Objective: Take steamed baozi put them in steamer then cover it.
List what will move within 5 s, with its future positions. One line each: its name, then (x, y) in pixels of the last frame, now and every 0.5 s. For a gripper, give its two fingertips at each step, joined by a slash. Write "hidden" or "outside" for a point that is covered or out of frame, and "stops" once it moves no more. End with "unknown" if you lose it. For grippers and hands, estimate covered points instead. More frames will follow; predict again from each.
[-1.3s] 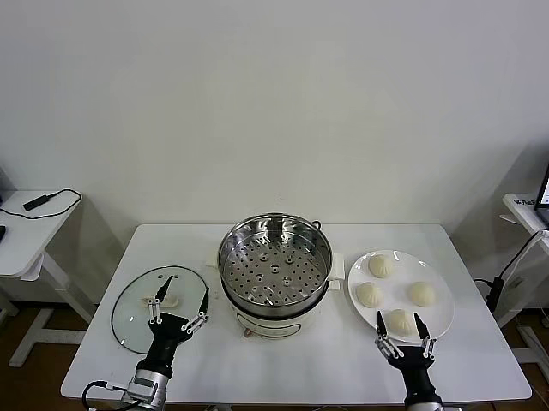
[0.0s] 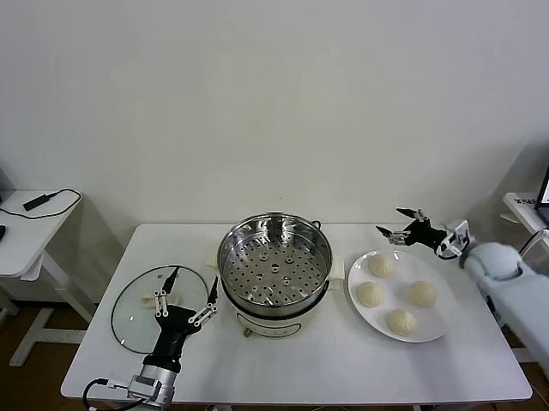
white baozi: (382, 265) (381, 265) (381, 265) (381, 265) (378, 253) (375, 241) (341, 237) (299, 235) (277, 240) (272, 243) (272, 243)
robot's left gripper: (177, 265)/(216, 275) (171, 264)/(212, 274) (169, 264)/(210, 273) (169, 265)/(209, 274) (168, 265)/(209, 275) (169, 263)/(210, 272) (168, 261)/(210, 271) stops
robot's right gripper: (394, 215)/(378, 236) (396, 240)/(396, 266) (391, 247)/(396, 273) (383, 250)/(389, 275) (383, 253)/(389, 273) (371, 224)/(383, 245) (315, 201)/(337, 218) (277, 227)/(302, 235) (264, 237)/(290, 242) (261, 233)/(292, 240) (324, 207)/(348, 230)

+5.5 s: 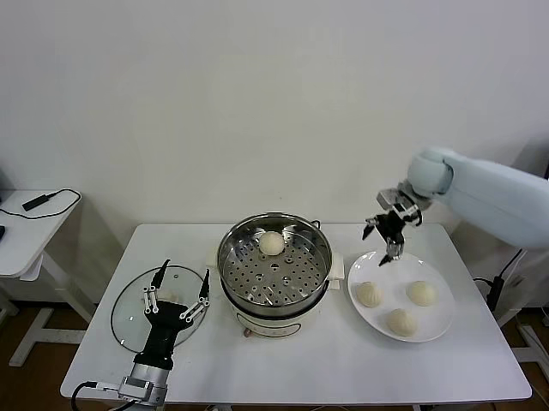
white baozi: (370, 295) (370, 295) (370, 295) (372, 292) (370, 263) (328, 239) (276, 250) (254, 265) (251, 269) stops
robot's right gripper: (372, 247)/(386, 274) (375, 271)/(385, 299) (369, 280)/(378, 308) (372, 280)/(379, 304) (373, 244)/(382, 267) (315, 222)/(326, 245) (266, 241)/(277, 264) (250, 253)/(260, 275) (245, 254)/(257, 281) (271, 237)/(286, 266) (366, 240)/(381, 270)

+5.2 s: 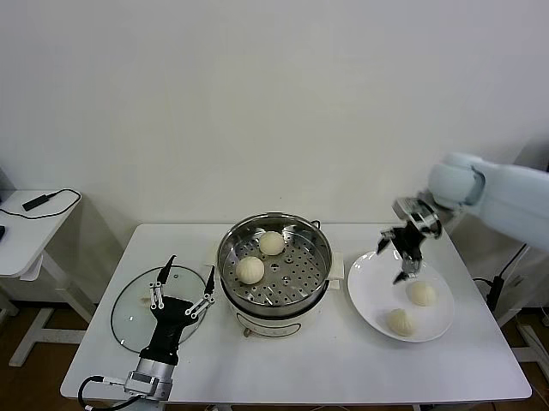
white baozi: (401, 322) (401, 322) (401, 322) (400, 321) (387, 270) (317, 241) (305, 259) (293, 276) (284, 290) stops
robot's right gripper: (387, 260)/(403, 291) (402, 294)/(417, 325) (401, 304)/(414, 334) (400, 307)/(410, 331) (376, 248)/(390, 270) (303, 235)/(328, 249) (276, 268)/(303, 271) (274, 288)/(302, 285) (268, 286)/(302, 283) (284, 241)/(318, 252) (379, 217)/(398, 244)

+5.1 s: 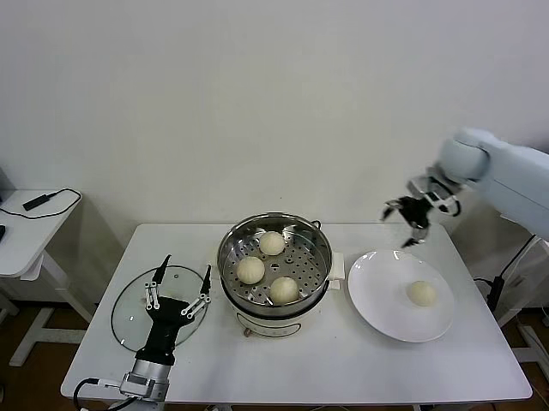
white baozi: (422, 293) (422, 293) (422, 293) (422, 291) (398, 264) (355, 233) (312, 241) (304, 254) (305, 258) stops
robot's right gripper: (395, 223)/(412, 251) (423, 256)/(434, 285) (422, 273)/(430, 301) (420, 279)/(427, 301) (409, 249)/(417, 270) (344, 219)/(354, 240) (305, 231)/(316, 252) (301, 245)/(312, 264) (303, 248)/(314, 267) (302, 242)/(316, 269) (281, 225)/(293, 255)

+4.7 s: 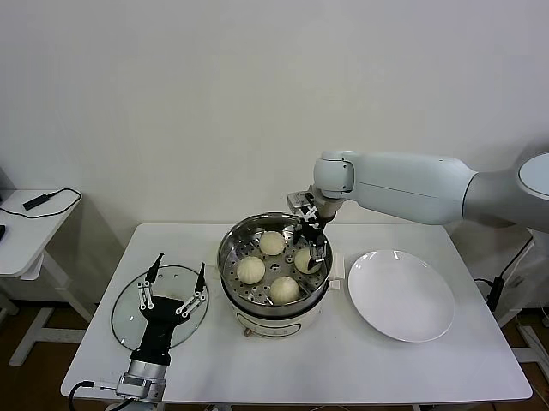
glass lid with white handle: (160, 309) (160, 309) (160, 309) (160, 309) (160, 309) (160, 309) (160, 309) (160, 309) (160, 309) (158, 305) (149, 284)
robot's left gripper: (160, 253)/(203, 262) (162, 250)/(205, 261) (160, 245)/(203, 257) (153, 248)/(193, 261) (154, 270)/(178, 288) (156, 284)/(168, 303) (155, 279)/(163, 297) (157, 272)/(163, 290) (159, 271)/(163, 285) (161, 278)/(163, 281) (152, 269)/(153, 272)
robot's right gripper: (297, 240)/(311, 267) (269, 204)/(275, 237) (302, 129)/(277, 158) (393, 156)/(357, 167) (428, 219)/(392, 221) (436, 254)/(400, 253) (436, 265)/(400, 264) (435, 267)/(399, 266) (438, 265)/(402, 263) (434, 263)/(398, 263) (430, 264)/(394, 263)

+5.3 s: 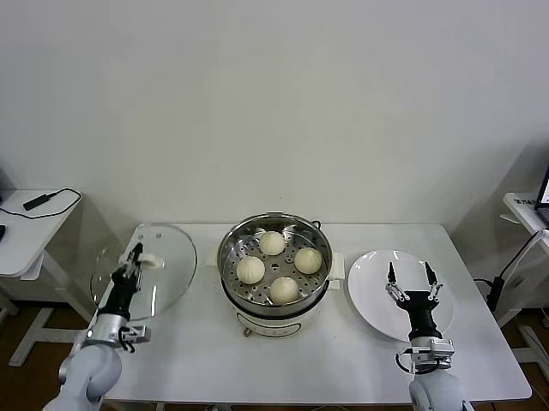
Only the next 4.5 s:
glass lid with white handle: (143, 271) (175, 233) (244, 231) (271, 241) (278, 250) (276, 255) (274, 258) stops
robot's left gripper: (140, 242)/(142, 244) (162, 193)/(165, 196) (232, 191)/(235, 194) (271, 201)/(272, 205) (280, 209)/(281, 213) (279, 216)/(279, 220) (279, 220)/(279, 224) (278, 221)/(278, 225) (277, 213)/(277, 229) (275, 215)/(277, 240)
robot's right gripper: (428, 262)/(393, 262) (421, 267)/(386, 267) (418, 271)/(384, 271) (418, 272)/(384, 272) (422, 274)/(388, 274) (422, 274)/(388, 274) (422, 273)/(388, 273) (422, 273)/(388, 272) (422, 273)/(388, 272) (420, 269)/(386, 269)

